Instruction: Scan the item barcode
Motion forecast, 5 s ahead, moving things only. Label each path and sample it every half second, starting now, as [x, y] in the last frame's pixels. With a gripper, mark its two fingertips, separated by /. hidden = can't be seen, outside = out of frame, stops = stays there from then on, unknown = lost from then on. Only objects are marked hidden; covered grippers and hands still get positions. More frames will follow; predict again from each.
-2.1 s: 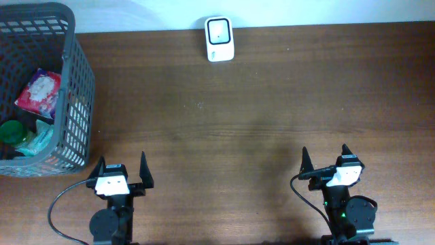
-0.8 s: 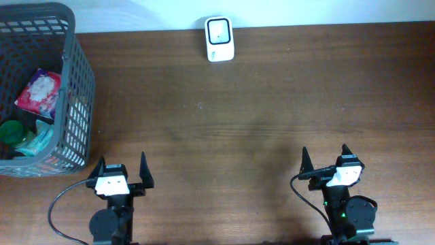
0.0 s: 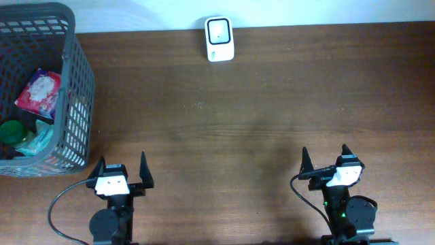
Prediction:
red and purple packet: [40, 93] [40, 93] [40, 93] [40, 93] [40, 93] [40, 93] [31, 75] [64, 41] [185, 75] [212, 105] [213, 105]
robot's left gripper: [103, 157]/[140, 154] [89, 153]/[140, 160] [45, 17]/[106, 32] outside/[9, 40] [17, 85]/[48, 81] [44, 95]/[69, 97] [55, 98]/[55, 98] outside [191, 73]/[191, 73] [209, 100]/[226, 101] [163, 86]/[192, 83]

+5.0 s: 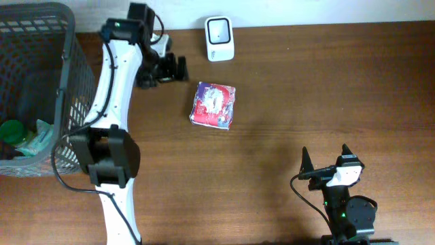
red and purple packet: [213, 105] [213, 105] [175, 77] [213, 106] [221, 104] [228, 101] stops
robot's left gripper: [157, 83]/[188, 78] [196, 114]/[207, 113] [165, 79]/[165, 79] [210, 114]/[216, 118] [185, 99]/[210, 102] [196, 105]/[214, 106] [153, 47]/[181, 47] outside/[20, 53] [50, 122]/[75, 108] [72, 131]/[83, 126] [27, 45]/[27, 45]

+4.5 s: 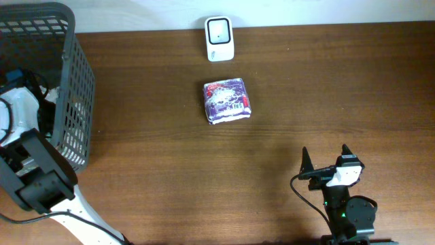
white tube with gold cap: hidden hidden [140, 44] [173, 73] [186, 106] [189, 113] stops
teal wipes pouch: hidden hidden [41, 138] [41, 138] [41, 138] [41, 138] [42, 138] [42, 138] [42, 138] [57, 121] [94, 80]
small orange pack: hidden hidden hidden [58, 158] [58, 158] [58, 158] [58, 158] [58, 158] [64, 157] [69, 155] [72, 152]
robot's left gripper: [72, 131]/[83, 126] [27, 45]/[27, 45] [101, 16]/[101, 16] [185, 86]/[185, 86] [179, 109]/[198, 108] [35, 35]/[71, 17] [4, 101]/[24, 83] [47, 145]/[64, 130] [34, 141]/[55, 124] [52, 124]/[52, 124] outside

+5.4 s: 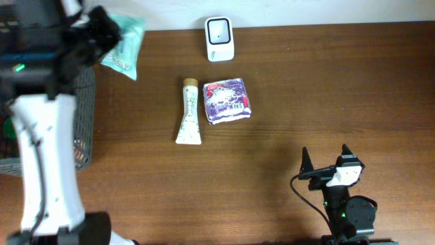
teal wipes pouch: [123, 46] [140, 73] [158, 100] [162, 107] stops
small orange pack: [75, 150] [75, 150] [75, 150] hidden [74, 151] [72, 153] [68, 157] [24, 82] [107, 29] [182, 90] [175, 99]
robot's left gripper: [112, 25]/[112, 25] [156, 73]/[156, 73] [154, 91]/[164, 88] [23, 39]/[62, 14] [17, 124]/[28, 115] [60, 150]/[78, 134] [69, 162]/[83, 151] [26, 89]/[26, 89] [95, 27]/[95, 27] [187, 91]/[187, 91] [173, 101]/[173, 101]

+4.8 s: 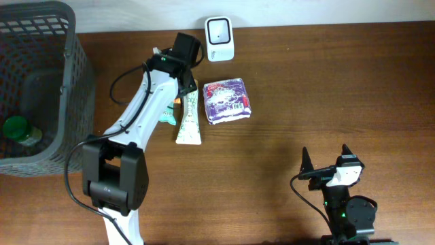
teal wipes pouch: [162, 107] [158, 108] [156, 108] [156, 108] [156, 108] [156, 108] [155, 107] [153, 107] [150, 107] stops
small orange pack: [175, 95] [176, 105] [176, 110] stops
robot's left gripper: [172, 90]/[172, 90] [171, 108]/[177, 105] [180, 100]/[194, 96] [163, 95]/[168, 93] [162, 101]/[166, 100] [150, 83]/[153, 81] [166, 110]/[169, 109] [156, 76]/[165, 73] [59, 48]/[88, 26] [7, 84]/[35, 58] [16, 150]/[39, 122]

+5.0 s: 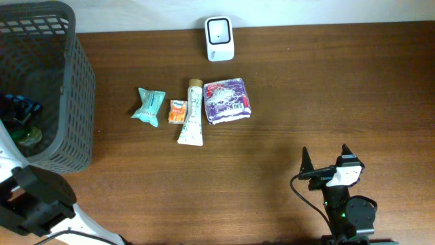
small teal and white pack: hidden hidden hidden hidden hidden [38, 67] [98, 59] [151, 75] [162, 100] [164, 108] [164, 108]
robot's left gripper: [16, 150]/[39, 122] [16, 160]/[34, 136] [17, 162]/[28, 148] [29, 164]/[38, 152] [42, 165]/[43, 165] [28, 102]/[28, 101] [88, 48]/[88, 48] [151, 80]/[153, 80] [162, 106]/[165, 106] [142, 61]/[168, 62] [30, 52]/[65, 28]

